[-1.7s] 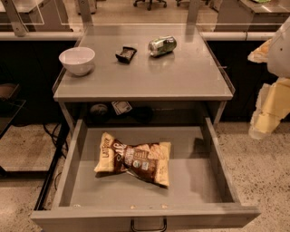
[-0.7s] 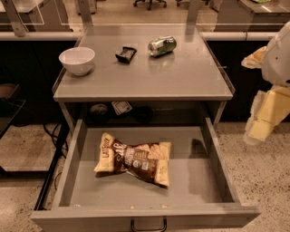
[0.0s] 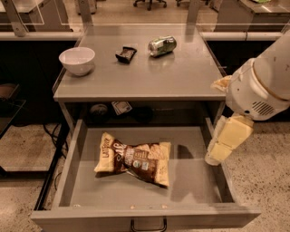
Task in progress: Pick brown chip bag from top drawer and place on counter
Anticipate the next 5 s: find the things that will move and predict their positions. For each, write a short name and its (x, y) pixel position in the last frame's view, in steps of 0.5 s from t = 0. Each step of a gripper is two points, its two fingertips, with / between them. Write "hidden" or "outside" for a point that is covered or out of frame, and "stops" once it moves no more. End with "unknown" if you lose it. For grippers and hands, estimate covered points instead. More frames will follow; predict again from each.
robot gripper: (210, 162)/(212, 86) (209, 164)/(211, 88) (193, 167)/(202, 94) (174, 170)/(190, 101) (165, 170)/(184, 104) (156, 170)/(177, 107) (153, 174)/(177, 115) (153, 176)/(178, 121) (149, 173)/(172, 122) (136, 178)/(157, 129) (129, 184)/(147, 134)

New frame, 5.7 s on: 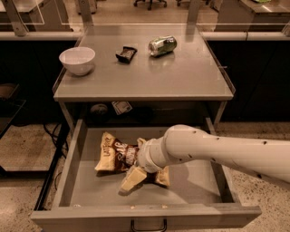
brown chip bag: (134, 160) (133, 162) (131, 165) (131, 165) (130, 165) (130, 165) (130, 164) (136, 155) (144, 140) (154, 123) (153, 115)
robot gripper: (122, 190)/(139, 140) (123, 183)/(135, 145) (123, 176)/(131, 150) (124, 172)/(131, 151) (125, 168)/(130, 153) (125, 165)/(130, 153) (126, 162)/(131, 151) (133, 151)/(139, 139) (143, 135)/(149, 123) (152, 118)/(159, 105) (152, 111)/(158, 97)

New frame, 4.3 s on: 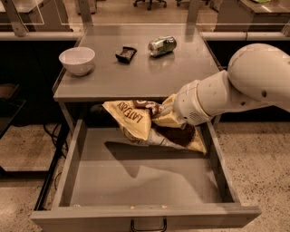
brown chip bag: (154, 126) (153, 117) (150, 100) (146, 77) (142, 63) (140, 58) (142, 66) (143, 71) (143, 72) stops
robot gripper: (153, 120)/(159, 108) (152, 113)/(158, 100) (149, 95)/(155, 82) (144, 72)/(149, 60) (141, 57)/(147, 45) (141, 52)/(147, 41) (142, 62)/(147, 50) (142, 68)/(147, 57) (142, 73)/(147, 54) (141, 80)/(147, 50) (141, 87)/(148, 47)

